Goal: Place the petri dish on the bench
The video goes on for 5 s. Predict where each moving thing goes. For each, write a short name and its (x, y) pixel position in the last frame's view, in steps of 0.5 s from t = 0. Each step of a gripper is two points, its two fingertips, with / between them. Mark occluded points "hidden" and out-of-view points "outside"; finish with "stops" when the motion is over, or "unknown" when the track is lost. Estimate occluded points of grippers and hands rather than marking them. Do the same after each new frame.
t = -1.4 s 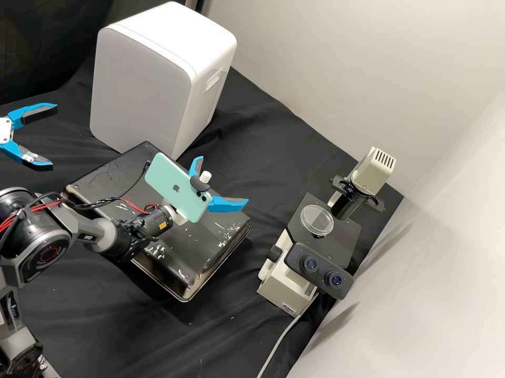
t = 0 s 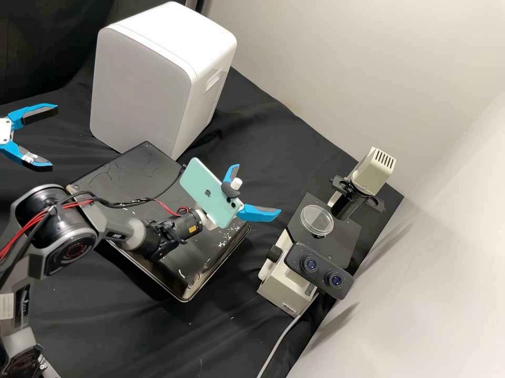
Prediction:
left gripper: (58, 108)/(53, 166) (58, 109)/(52, 168) (60, 113)/(52, 171) (60, 113)/(52, 172) (60, 114)/(52, 173) (61, 116)/(53, 175) (61, 118)/(53, 176) (62, 119)/(54, 177) stops
right gripper: (239, 165)/(281, 211) (255, 179)/(295, 225) (269, 193)/(306, 241) (269, 195)/(305, 243) (264, 185)/(302, 235) (278, 188)/(315, 237) (294, 193)/(329, 240) (304, 196)/(337, 242) stops

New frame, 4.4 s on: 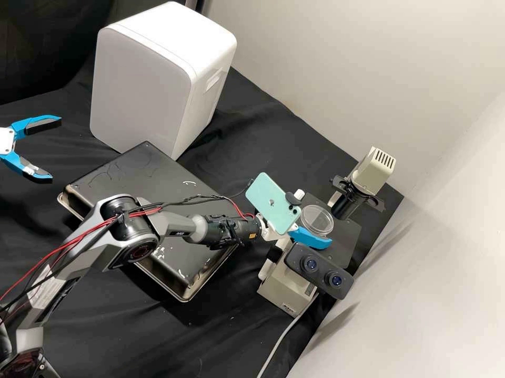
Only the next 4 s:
clear petri dish: (317, 220) (317, 220) (317, 220) (317, 219) (315, 216) (314, 213) (310, 209) (306, 206) (299, 208)
right gripper: (301, 196)/(332, 242) (305, 196)/(334, 240) (310, 199)/(337, 240) (314, 201)/(340, 238) (312, 199)/(336, 232) (311, 198)/(333, 226) (305, 195)/(327, 221) (300, 193)/(322, 219) (294, 194)/(316, 220)

